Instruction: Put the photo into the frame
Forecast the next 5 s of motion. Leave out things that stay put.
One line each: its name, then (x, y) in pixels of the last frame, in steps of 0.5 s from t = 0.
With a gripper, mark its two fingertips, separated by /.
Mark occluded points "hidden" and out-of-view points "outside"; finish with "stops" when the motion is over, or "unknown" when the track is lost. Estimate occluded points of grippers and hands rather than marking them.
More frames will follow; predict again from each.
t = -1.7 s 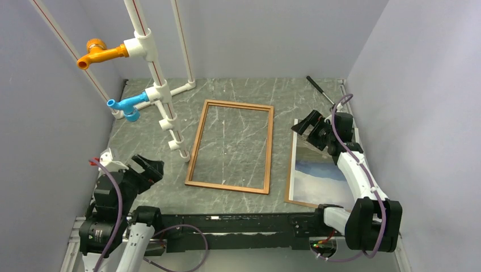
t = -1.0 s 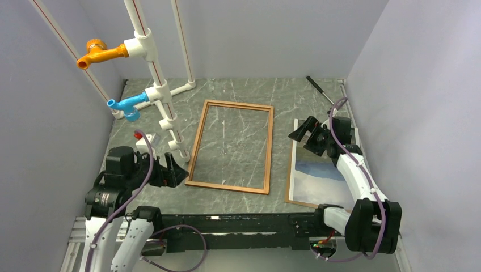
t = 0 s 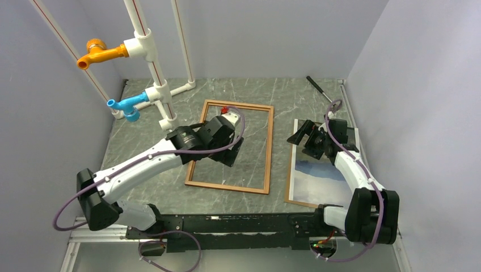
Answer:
wooden picture frame: (233, 145) (233, 145) (233, 145) (233, 145) (233, 145) (233, 145) (233, 145) (233, 145) (233, 145) (231, 147) (224, 149)
white pipe stand with taps: (147, 84) (147, 84) (145, 84) (137, 85) (121, 86) (107, 88) (96, 90) stops
clear plastic sheet: (233, 145) (233, 145) (233, 145) (233, 145) (233, 145) (233, 145) (233, 145) (233, 145) (233, 145) (231, 147) (224, 149)
robot's left gripper: (210, 147)/(232, 157) (205, 139)/(227, 143) (193, 140)/(214, 143) (181, 144)/(203, 145) (167, 151)/(190, 152) (152, 158)/(175, 156) (143, 161)/(166, 157) (154, 155)/(177, 152) (169, 153)/(189, 155) stops
robot's right gripper: (289, 140)/(303, 150) (288, 142)/(302, 152) (287, 143)/(301, 153) (286, 144)/(300, 154) (286, 146)/(299, 156) (285, 146)/(298, 157) (279, 150)/(293, 160) (263, 154)/(278, 158) (265, 154)/(272, 154) (267, 154)/(270, 154) (257, 155)/(260, 154)

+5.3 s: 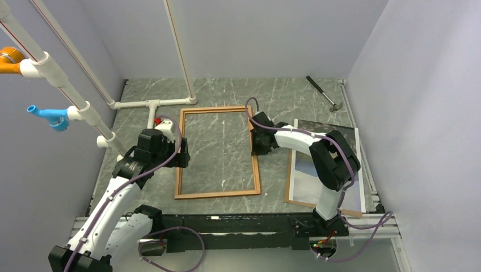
robot's left gripper: (167, 155)/(189, 157) (168, 156)/(190, 159) (168, 156)/(190, 159) (173, 155)/(195, 158) (209, 153)/(227, 159) (258, 152)/(276, 160) (272, 163)/(290, 169) (277, 166)/(294, 171) (279, 166)/(296, 170) (278, 166)/(295, 171) (274, 168)/(291, 173)
robot's right gripper: (252, 154)/(255, 154) (247, 154)/(251, 154) (246, 152)/(258, 153) (279, 145)/(297, 152) (307, 151)/(324, 163) (328, 154)/(343, 170) (345, 158)/(359, 175) (357, 161)/(369, 179) (364, 169)/(372, 189) stops

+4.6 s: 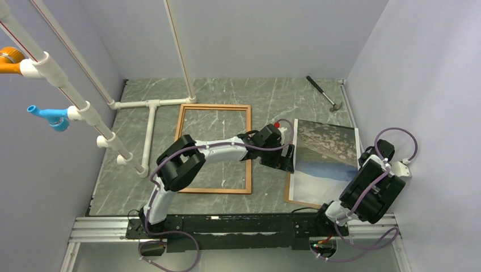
landscape photo: (326, 164) (324, 163) (322, 162) (314, 158) (306, 155) (302, 153) stops
robot's left gripper: (276, 167)/(293, 172) (272, 168)/(289, 172) (267, 160)/(284, 162) (262, 158)/(279, 159) (257, 159)/(274, 161) (256, 161)/(274, 162) (261, 168)/(277, 167) (264, 166)/(278, 164) (262, 162)/(277, 161) (264, 167)/(277, 166) (265, 166)/(278, 164)
robot's right gripper: (366, 171)/(371, 191) (366, 165)/(369, 186) (356, 155)/(360, 176) (341, 148)/(347, 168) (330, 150)/(340, 169) (328, 158)/(341, 176) (322, 158)/(335, 176) (316, 155)/(328, 173) (316, 155)/(328, 173) (314, 154)/(326, 171) (312, 152)/(323, 169)

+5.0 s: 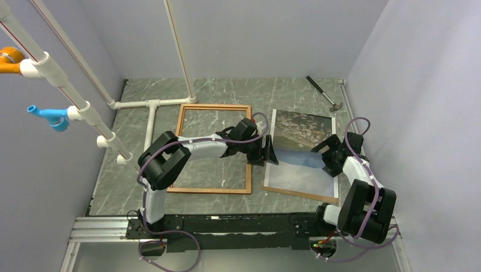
robot's left gripper: (265, 165)/(278, 163) (266, 165)/(277, 162) (267, 169)/(270, 167) (270, 164)/(270, 164) (258, 153)/(258, 153) (255, 155)/(267, 154) (257, 159)/(272, 158) (261, 160)/(273, 158) (261, 153)/(272, 151) (252, 155)/(265, 152) (257, 156)/(272, 156)
robot's right gripper: (312, 152)/(323, 169) (312, 151)/(323, 168) (312, 150)/(324, 167) (313, 149)/(324, 166) (308, 151)/(321, 167) (305, 153)/(318, 168) (304, 153)/(317, 168) (304, 153)/(317, 168) (296, 155)/(309, 168) (288, 156)/(301, 169) (304, 154)/(319, 169)

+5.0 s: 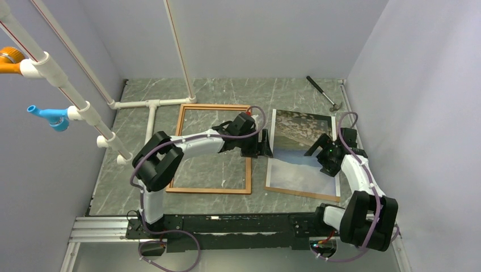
robot's left gripper: (257, 157)/(272, 156) (255, 160)/(270, 159) (261, 157)/(273, 154) (264, 153)/(272, 151) (266, 152)/(274, 150) (265, 154)/(269, 153) (264, 159)/(264, 159) (257, 153)/(257, 153) (235, 156)/(235, 156) (211, 157)/(211, 157) (192, 164)/(192, 164)
robot's right gripper: (306, 155)/(321, 169) (315, 159)/(329, 176) (306, 151)/(316, 167) (303, 150)/(314, 166) (303, 150)/(313, 165) (303, 150)/(312, 165) (302, 150)/(313, 165) (299, 153)/(310, 167) (295, 150)/(307, 163) (288, 152)/(301, 163) (274, 154)/(288, 163)

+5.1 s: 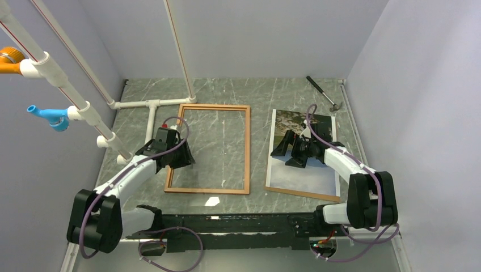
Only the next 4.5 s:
wooden picture frame: (211, 148) (211, 148) (211, 148) (211, 148) (211, 148) (211, 148) (211, 148) (211, 148) (213, 148) (221, 151)
clear plastic sheet: (221, 155) (223, 155) (225, 156) (228, 157) (228, 158) (249, 139) (273, 126) (288, 123) (301, 122) (302, 122)
robot's left gripper: (185, 164)/(194, 162) (185, 156)/(202, 152) (197, 153)/(209, 156) (198, 154)/(209, 158) (196, 157)/(208, 160) (194, 161)/(208, 161) (209, 167)/(223, 164) (235, 164)/(248, 162) (247, 172)/(256, 171) (259, 173)/(264, 173)
robot's right gripper: (272, 154)/(286, 163) (266, 156)/(278, 165) (258, 155)/(263, 161) (254, 157)/(255, 158) (252, 158)/(252, 159) (257, 132)/(258, 133) (279, 116)/(279, 116) (303, 109)/(303, 109) (314, 106)/(314, 107) (316, 108)/(316, 108)

